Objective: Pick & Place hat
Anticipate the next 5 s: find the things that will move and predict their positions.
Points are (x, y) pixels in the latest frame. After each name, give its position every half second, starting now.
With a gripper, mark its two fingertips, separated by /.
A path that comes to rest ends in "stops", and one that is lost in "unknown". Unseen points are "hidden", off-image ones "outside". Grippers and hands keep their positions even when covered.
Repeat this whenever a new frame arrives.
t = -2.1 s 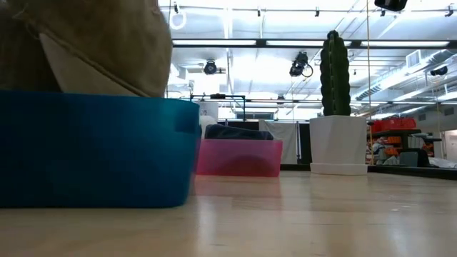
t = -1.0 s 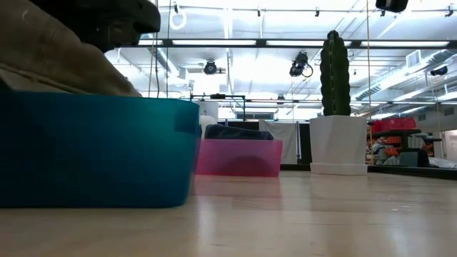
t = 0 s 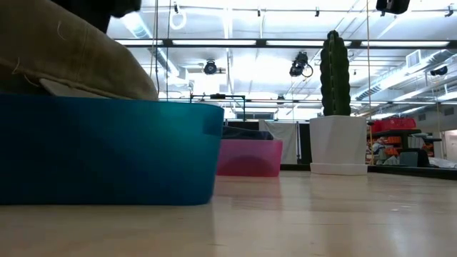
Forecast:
robot's left gripper: (86, 76)/(109, 71) (124, 25)/(145, 7) outside outside outside outside outside outside outside (127, 4)/(127, 4) (132, 20)/(132, 20)

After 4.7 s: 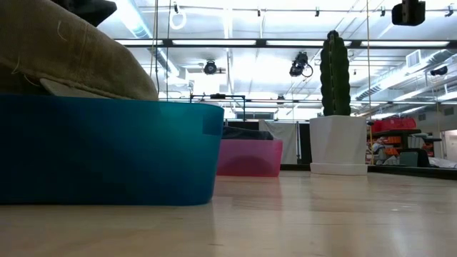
robot's left gripper: (127, 5)/(127, 5) (132, 21)/(132, 21) (132, 61)/(132, 61) stops
robot's right gripper: outside outside outside outside outside outside outside outside outside (376, 23)/(376, 23) (375, 20)/(375, 20)

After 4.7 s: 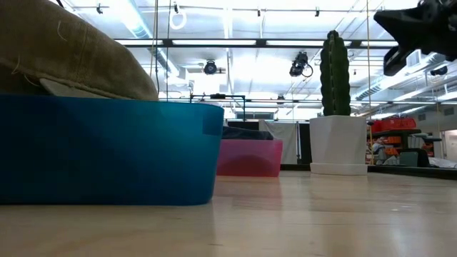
robot's right gripper: (376, 17)/(375, 17) (370, 46)/(369, 46) (367, 63)/(366, 64) stops

